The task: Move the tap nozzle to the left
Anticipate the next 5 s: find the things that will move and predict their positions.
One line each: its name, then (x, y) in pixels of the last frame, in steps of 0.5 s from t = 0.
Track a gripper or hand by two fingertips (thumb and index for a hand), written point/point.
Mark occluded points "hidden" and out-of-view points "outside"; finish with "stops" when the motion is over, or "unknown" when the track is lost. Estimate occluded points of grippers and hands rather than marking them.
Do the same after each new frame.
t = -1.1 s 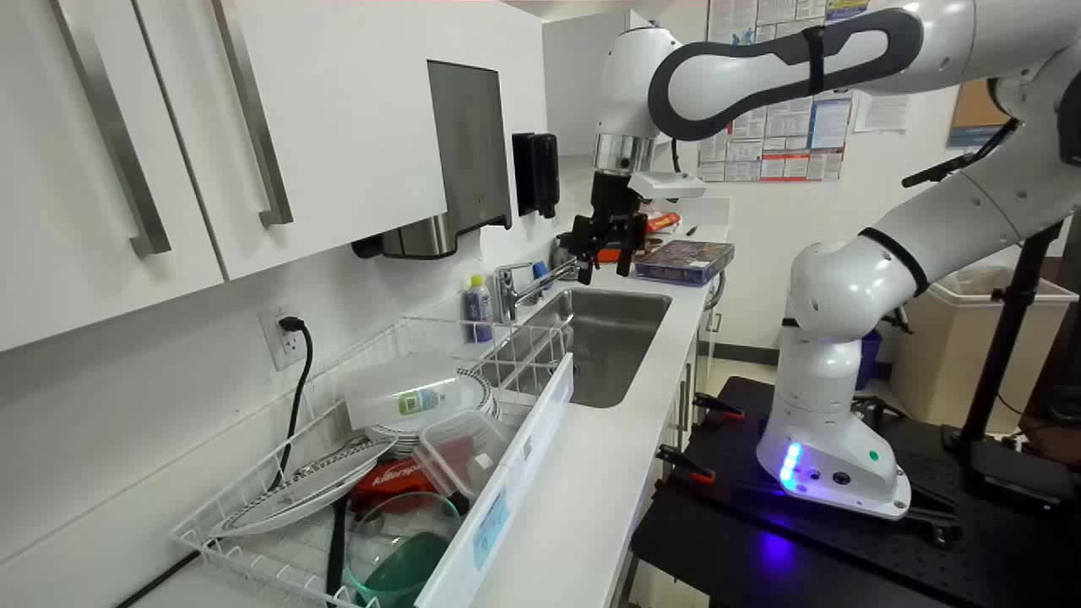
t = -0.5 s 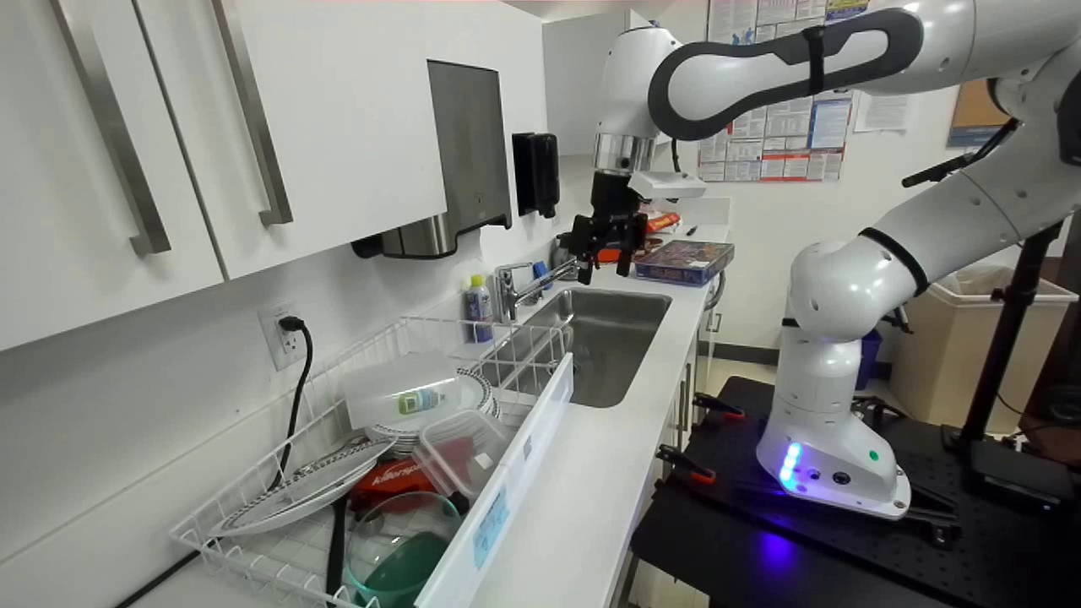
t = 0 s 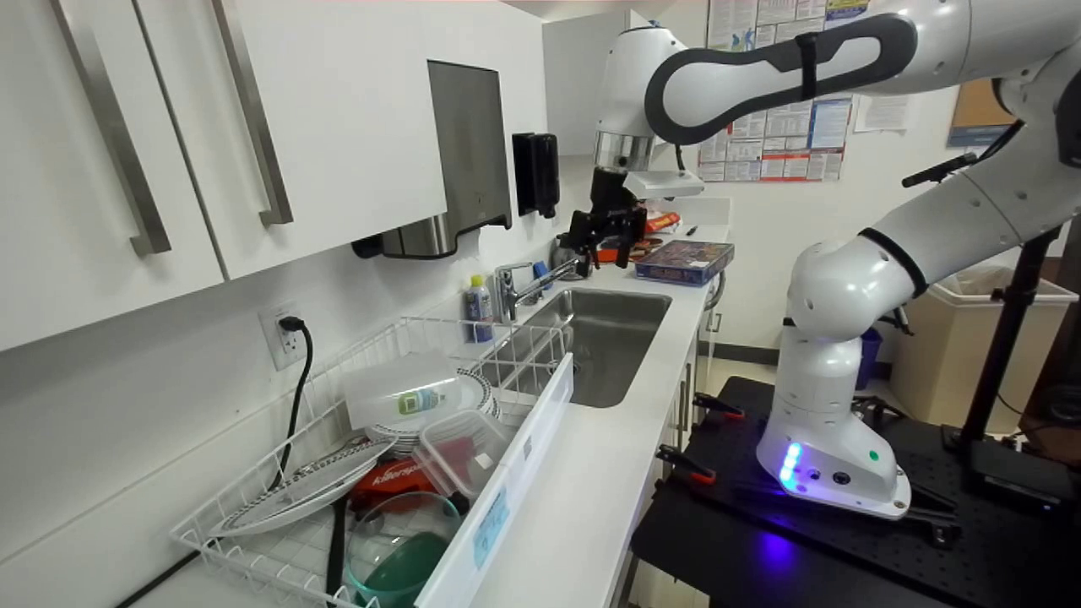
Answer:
human hand: outside outside outside (1051, 282)/(1035, 296) outside outside (960, 251)/(945, 266) (981, 261)/(966, 274) (990, 269)/(975, 281) (997, 278)/(983, 289) (999, 289)/(986, 301)
gripper: (617, 267)/(581, 274) (636, 233)/(599, 240) (638, 234)/(600, 240) (662, 229)/(626, 230) (662, 221)/(628, 221) (657, 222)/(623, 223) (631, 222)/(600, 226) (616, 219)/(588, 226) (610, 219)/(583, 226) (592, 233)/(568, 239) (577, 245)/(569, 247)

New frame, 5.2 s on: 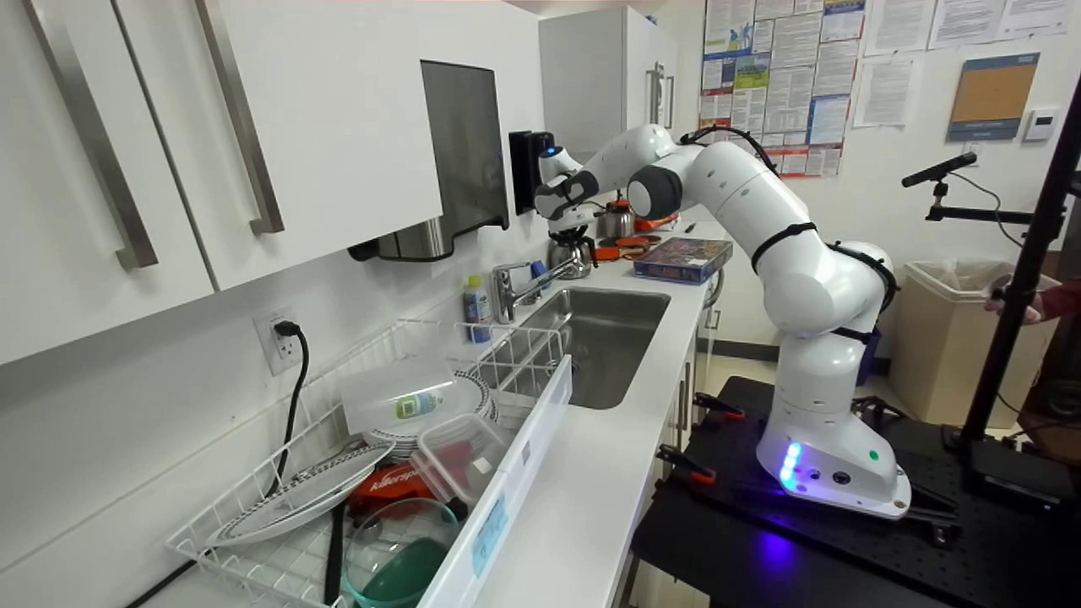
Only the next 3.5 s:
human hand: (1000, 294)/(986, 306) (1008, 302)/(995, 312) (1030, 305)/(1016, 318) (1054, 305)/(1041, 319) (1071, 304)/(1059, 317) outside outside outside
gripper: (573, 249)/(571, 249) (568, 259)/(568, 259) (568, 265)/(568, 265) (567, 272)/(566, 272) (554, 278)/(553, 278) (546, 280)/(545, 280) (541, 264)/(541, 265) (560, 225)/(560, 225)

